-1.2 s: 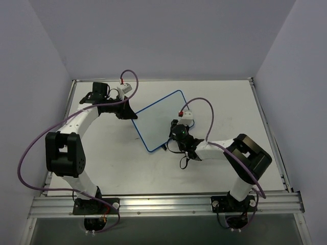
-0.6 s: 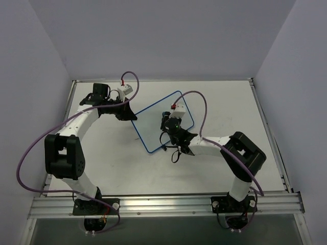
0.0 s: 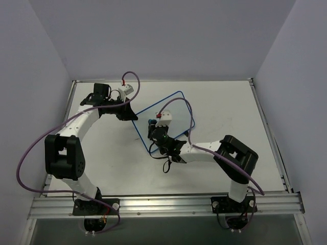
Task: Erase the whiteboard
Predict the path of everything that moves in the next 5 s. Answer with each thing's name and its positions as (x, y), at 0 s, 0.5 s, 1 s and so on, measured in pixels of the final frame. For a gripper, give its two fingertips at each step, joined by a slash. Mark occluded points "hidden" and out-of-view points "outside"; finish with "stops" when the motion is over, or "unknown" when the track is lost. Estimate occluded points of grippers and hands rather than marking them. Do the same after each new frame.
blue bone-shaped eraser: (152, 126) (158, 134) (171, 130) (189, 114) (207, 119) hidden hidden hidden (219, 142) stops
robot's left gripper: (137, 117)/(137, 117) (137, 117)/(138, 117) (137, 117)/(138, 117) (138, 117)/(139, 117) (134, 116)/(138, 120) (128, 110)/(138, 120) (101, 102)/(120, 103) (72, 125)/(92, 118) (70, 136)/(90, 129) (55, 135)/(79, 129) (54, 139)/(78, 135)
robot's right gripper: (151, 125)/(154, 125) (153, 136)/(157, 136) (166, 135)/(169, 135) (188, 112)/(191, 113) (205, 119)/(208, 120) (208, 120)/(211, 121) (214, 132)/(217, 133) (215, 141)/(221, 143) (217, 120)/(234, 127) (258, 108)/(282, 118) (263, 121)/(289, 129)

